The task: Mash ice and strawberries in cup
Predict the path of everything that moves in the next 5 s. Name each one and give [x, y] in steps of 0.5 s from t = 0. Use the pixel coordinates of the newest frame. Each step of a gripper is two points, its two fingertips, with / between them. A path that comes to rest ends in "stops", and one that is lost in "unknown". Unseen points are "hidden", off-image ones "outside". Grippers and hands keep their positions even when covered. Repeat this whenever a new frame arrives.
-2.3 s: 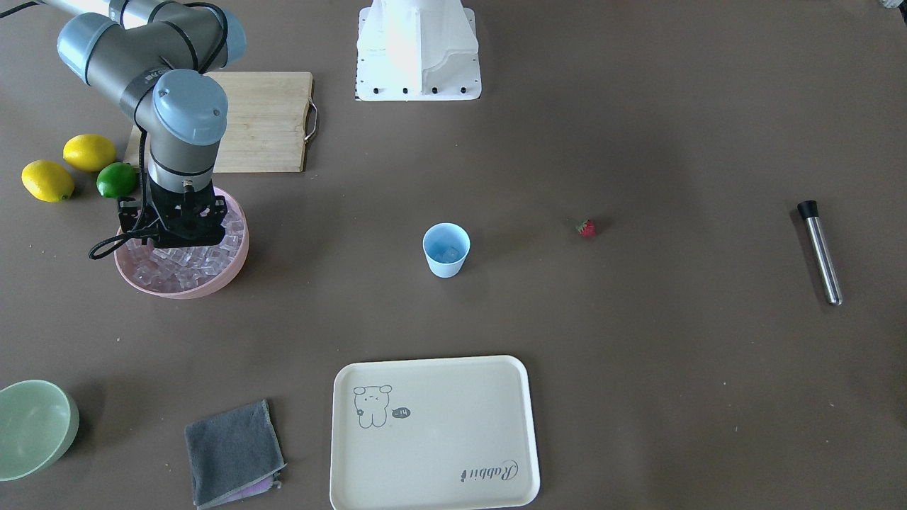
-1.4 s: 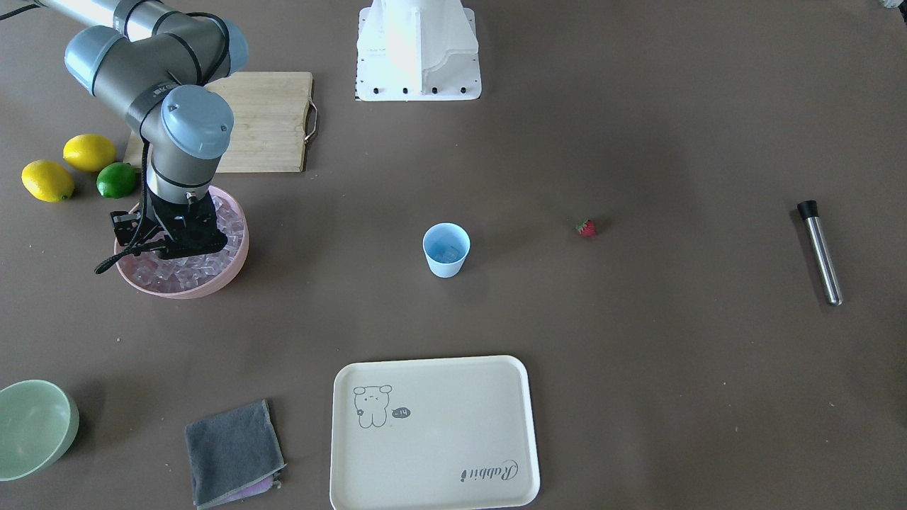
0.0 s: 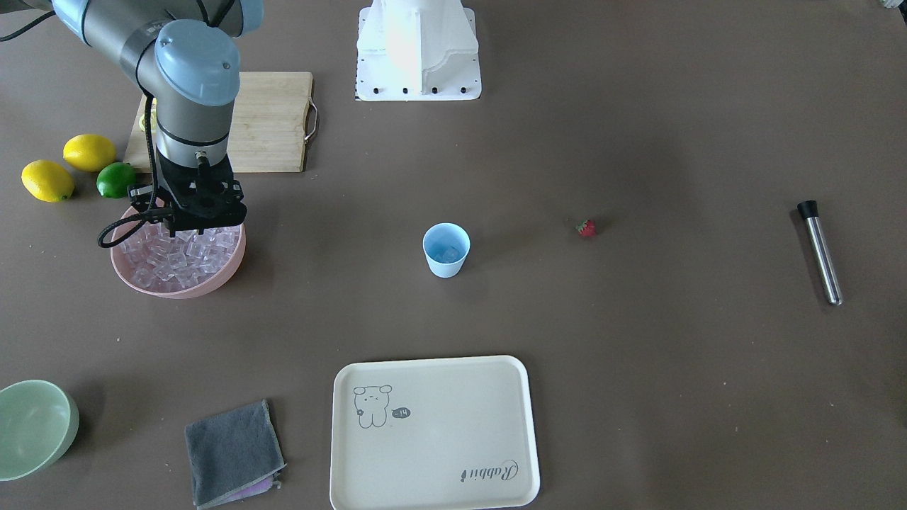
clear ice cube: hidden hidden [425, 204] [433, 216] [441, 231] [445, 245] [448, 255] stops
robot's left gripper: outside outside outside outside outside outside outside [825, 269]/[771, 268] [668, 267]/[614, 263] [679, 252]/[627, 252] [656, 244]/[606, 244]
robot's right gripper: [199, 230]/[175, 232] [318, 209]/[295, 209] [424, 207]/[404, 208] [449, 219]/[429, 222] [448, 234]/[428, 236] [455, 241]/[433, 243] [467, 231]/[414, 237] [368, 221]/[309, 232] [161, 242]/[89, 252] [47, 236]/outside outside

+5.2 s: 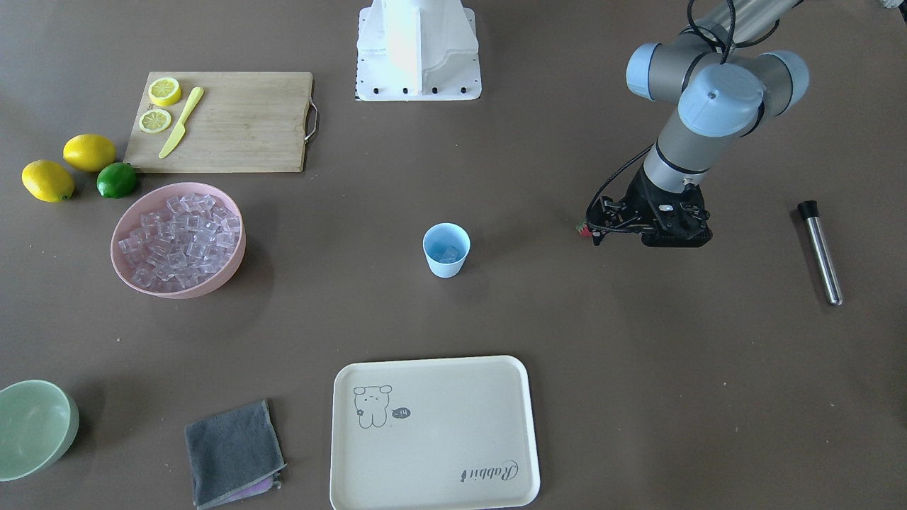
red strawberry: [585, 228] [585, 228] [585, 228] [585, 228] [577, 229] [529, 232] [480, 236] [453, 240] [451, 244] stops
robot's left gripper: [645, 241]/[596, 240] [619, 237]/[572, 236] [603, 229]/[557, 226] [599, 231]/[570, 229] [589, 233]/[571, 232] [537, 238]/[517, 239] [474, 238]/[453, 242] [457, 237]/[436, 240] [491, 238]/[453, 245] [635, 236]/[585, 242] [800, 252]/[747, 255]

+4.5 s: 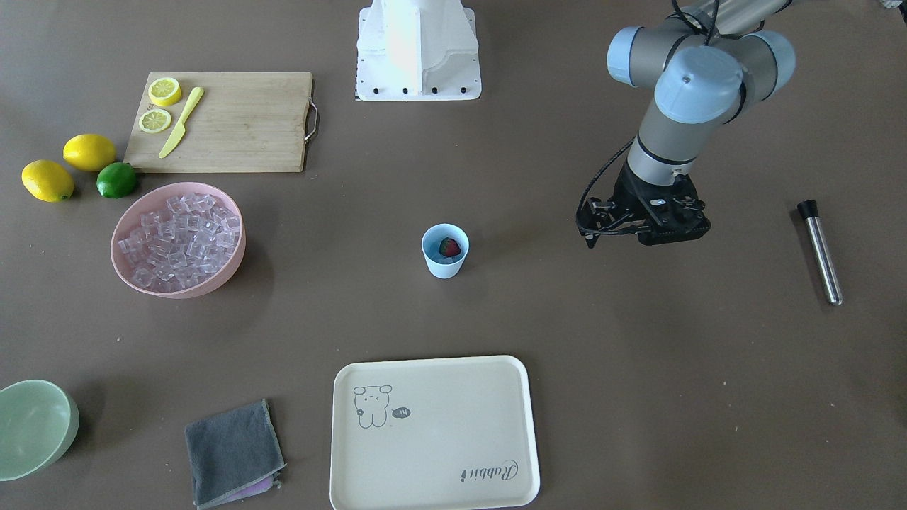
steel muddler with black tip: [821, 254] [821, 254] [821, 254] [821, 254] [819, 254] [811, 260] [803, 265] [747, 270] [632, 275] [516, 280] [491, 267]
robot's left gripper: [638, 237]/[587, 243] [803, 252]/[749, 255] [872, 267]/[820, 267] [867, 266]/[819, 266] [857, 265]/[812, 264] [833, 269]/[801, 266] [810, 275]/[796, 273] [788, 315]/[771, 311] [683, 355]/[662, 352] [530, 300]/[508, 297] [468, 240]/[447, 238]

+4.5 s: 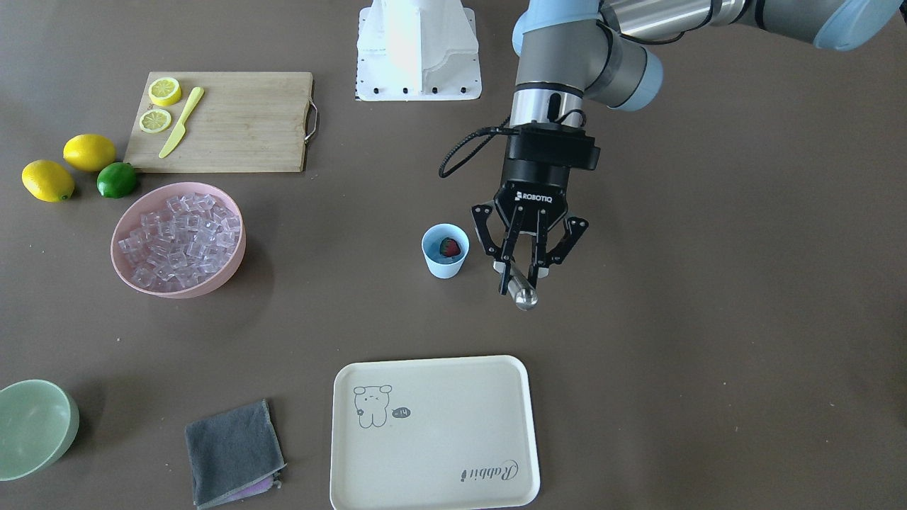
steel muddler with black tip: [514, 281] [491, 267] [467, 253] [456, 241] [457, 231] [454, 234] [452, 237] [478, 241] [644, 250] [810, 259] [819, 249]
robot's left gripper: [529, 299]/[506, 296] [468, 240]/[447, 238] [472, 257]/[453, 255] [463, 252]/[445, 249] [470, 241]/[449, 238] [466, 256]/[447, 254] [462, 255]/[444, 253] [459, 246]/[439, 243] [608, 278]/[587, 273] [818, 283]/[802, 281] [860, 246]/[846, 246]

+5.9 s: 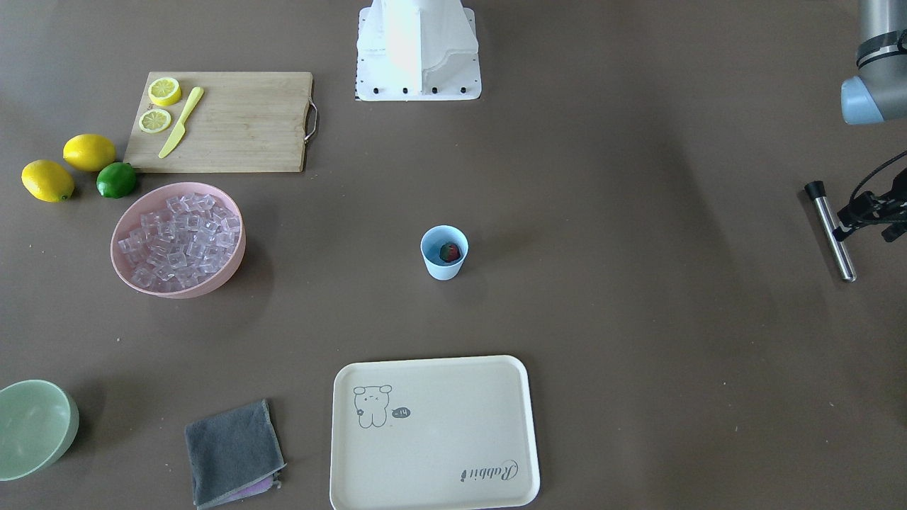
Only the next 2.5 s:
robot's left gripper: [884, 239]/[838, 238] outside outside outside outside outside

